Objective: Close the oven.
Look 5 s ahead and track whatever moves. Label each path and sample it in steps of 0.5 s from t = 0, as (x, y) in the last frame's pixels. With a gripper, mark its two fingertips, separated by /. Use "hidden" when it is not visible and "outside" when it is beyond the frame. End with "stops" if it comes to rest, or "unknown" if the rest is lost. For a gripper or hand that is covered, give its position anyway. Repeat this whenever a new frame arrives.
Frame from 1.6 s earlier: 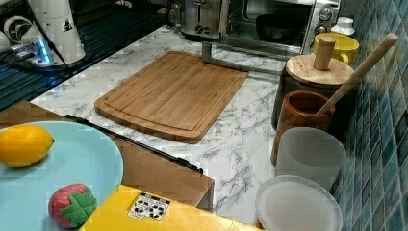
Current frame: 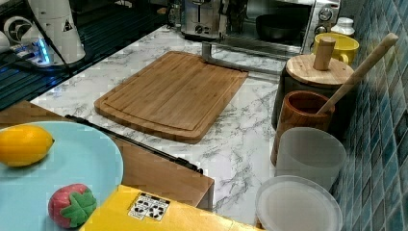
black robot gripper: (221, 14)/(227, 15) (226, 27)/(232, 29) (231, 41)/(237, 42) (235, 52)/(241, 53) (236, 51)/(241, 52) (237, 52)/(242, 54) (238, 54)/(243, 56) (241, 50)/(246, 52) (251, 22)/(257, 23) outside outside

